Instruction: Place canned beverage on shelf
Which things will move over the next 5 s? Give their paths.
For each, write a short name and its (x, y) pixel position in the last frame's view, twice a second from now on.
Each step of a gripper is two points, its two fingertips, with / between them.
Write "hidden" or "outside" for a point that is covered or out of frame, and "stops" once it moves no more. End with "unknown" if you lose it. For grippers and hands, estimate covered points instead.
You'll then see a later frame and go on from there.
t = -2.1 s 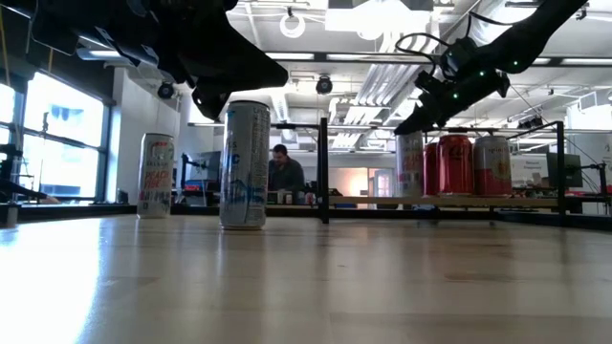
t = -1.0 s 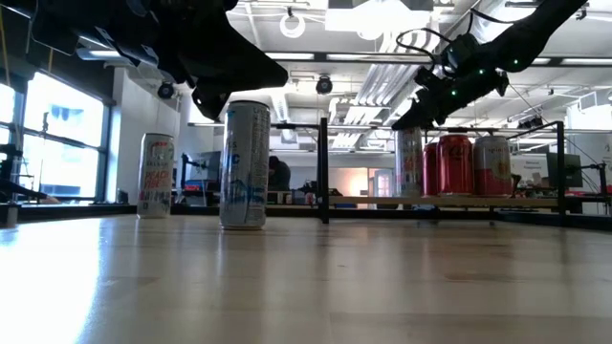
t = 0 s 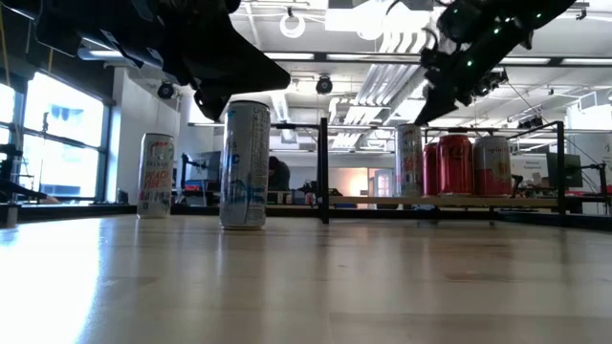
silver and blue Celsius can: hidden hidden hidden hidden hidden hidden hidden hidden hidden (497, 71) (374, 97)
robot's left gripper: (289, 82)/(289, 82) (289, 82)/(289, 82) (288, 82)/(288, 82) (287, 78)/(287, 78) (290, 74)/(290, 74) (292, 73)/(292, 73) (283, 63)/(283, 63) (275, 56)/(275, 56) (249, 80)/(249, 80) (238, 98)/(238, 98) (223, 113)/(223, 113)
robot's right gripper: (416, 125)/(417, 125) (417, 142)/(417, 142) (421, 125)/(421, 125) (520, 47)/(520, 47) outside outside outside outside outside (473, 9)/(465, 34) (380, 73)/(378, 78)

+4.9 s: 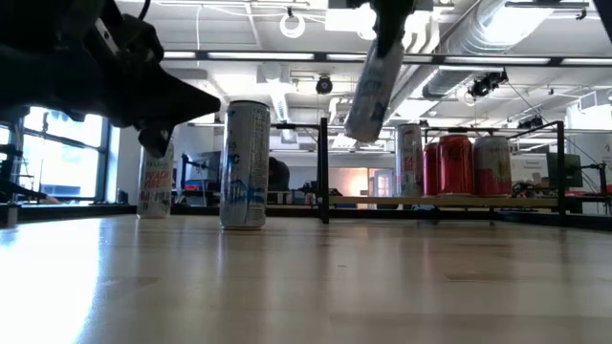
silver and blue Celsius can: (374, 90) (373, 127) (374, 144) (375, 156) stops
robot's left gripper: (221, 107)/(221, 107) (227, 118)/(227, 118) (225, 118)/(225, 118) (222, 121)/(222, 121) (219, 120)/(219, 120) (218, 120)/(218, 120) (219, 117)/(219, 117) (227, 113)/(227, 113) (214, 84)/(214, 84) (190, 40)/(190, 40) (172, 81)/(174, 78)
robot's right gripper: (381, 58)/(381, 66) (380, 105)/(377, 106) (379, 127)/(374, 126) (376, 135)/(372, 134) (377, 136)/(373, 134) (363, 115)/(363, 115) (364, 103)/(364, 102) (348, 99)/(348, 99) (374, 104)/(374, 104) (381, 104)/(381, 104) (384, 97)/(384, 97)

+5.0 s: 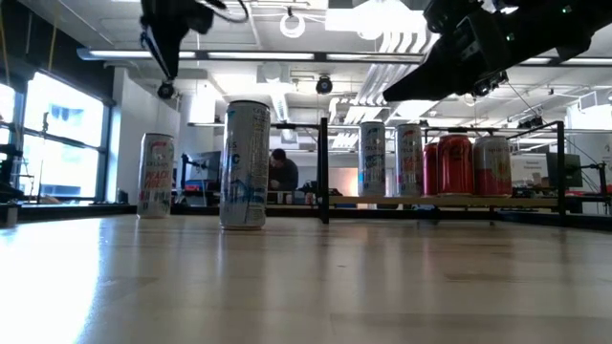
white Celsius Peach Vibe can: (156, 176) (156, 176) (156, 176) (157, 176) (157, 176) (158, 176) (158, 176) (158, 176) (156, 176) (158, 182) (167, 193)
robot's left gripper: (172, 81)/(174, 78) (162, 111)/(169, 111) (156, 135)/(165, 135) (157, 137)/(165, 137) (156, 123)/(163, 122) (170, 99)/(173, 99) (171, 98)/(173, 98) (159, 113)/(170, 112) (159, 128)/(172, 128) (152, 144)/(163, 148) (152, 140)/(164, 141)
robot's right gripper: (384, 97)/(384, 97) (392, 89)/(392, 89) (392, 89)/(392, 89) (392, 89)/(392, 89) (391, 87)/(391, 87) (380, 83)/(380, 83) (373, 81)/(373, 81) stops

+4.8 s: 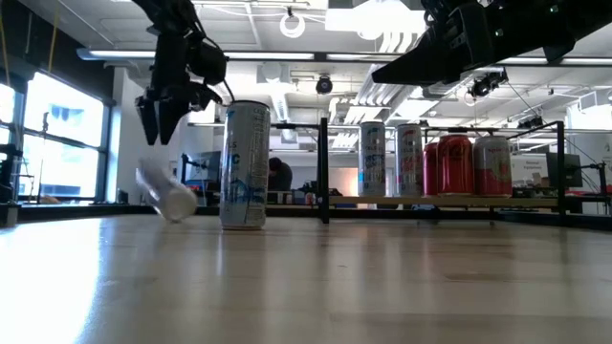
white Celsius Peach Vibe can: (165, 190) (169, 198) (169, 204) (159, 204) (120, 205) (67, 205) (24, 205) (0, 204) (21, 206) (57, 180) (165, 151)
robot's left gripper: (150, 144)/(162, 145) (162, 140)/(174, 141) (167, 145)/(173, 142) (166, 192)/(167, 192) (170, 201)/(170, 201) (125, 114)/(125, 113) (34, 121)/outside outside outside outside (146, 161)/(111, 151)
robot's right gripper: (373, 78)/(373, 78) (374, 78)/(374, 78) (373, 78)/(373, 78) (374, 56)/(374, 56) (380, 57)/(380, 57) (380, 60)/(380, 60) (381, 61)/(381, 61) (383, 66)/(383, 66) stops

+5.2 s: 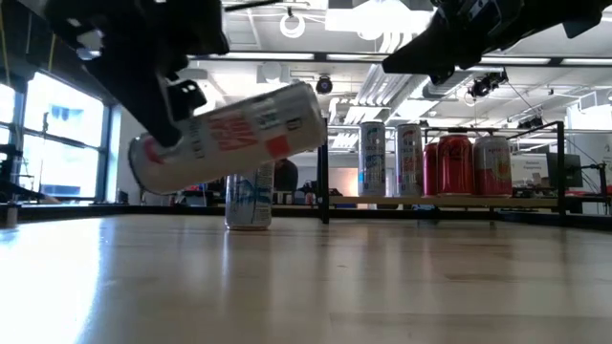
white Celsius Peach Vibe can: (228, 139) (222, 208) (232, 208) (239, 208) (243, 208) (246, 207) (247, 207) (250, 207) (258, 198) (237, 193) (230, 205)
robot's left gripper: (194, 157)/(174, 145) (187, 208)/(166, 202) (199, 155)/(175, 150) (108, 138)/(108, 137) (149, 194)/(149, 194) (172, 194)/(172, 194) (178, 192)/(178, 192) (186, 195)/(186, 195) (199, 166)/(199, 166) (224, 103)/(224, 103) (179, 108)/(179, 108)
robot's right gripper: (384, 67)/(384, 67) (383, 79)/(383, 79) (382, 88)/(380, 94) (386, 139)/(386, 140) (355, 187)/(355, 187) (332, 207)/(332, 207) (345, 208)/(345, 208) (334, 201)/(334, 201) (333, 201)/(333, 201) (314, 184)/(314, 184) (328, 173)/(328, 173)

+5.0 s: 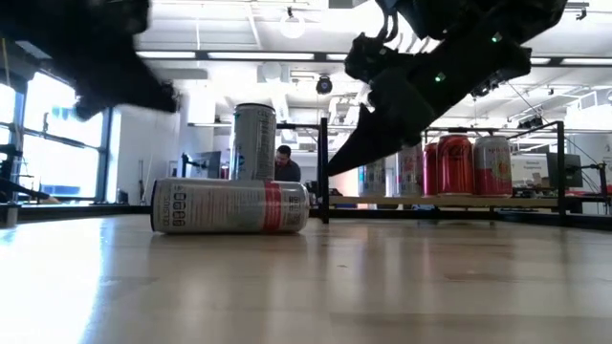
white Celsius Peach Vibe can: (230, 205) (230, 205) (246, 203) (258, 168) (261, 165) (263, 162) (254, 159) (267, 193) (275, 204) (281, 208) (285, 210)
robot's left gripper: (179, 108)/(179, 108) (140, 196)/(140, 196) (183, 177)/(183, 177) (221, 109)/(221, 109) (250, 89)/(250, 89) (255, 90)/(255, 90) (258, 85)/(258, 85) (270, 91)/(270, 91) (226, 109)/(226, 109) (178, 214)/(178, 214) (226, 210)/(226, 210)
robot's right gripper: (328, 173)/(328, 173) (319, 194)/(319, 194) (315, 212)/(315, 212) (316, 214)/(316, 214) (303, 230)/(304, 230) (317, 234)/(322, 230) (306, 223)/(311, 216) (283, 205)/(292, 197) (309, 197)/(313, 189) (288, 204)/(290, 204) (270, 215)/(270, 215)

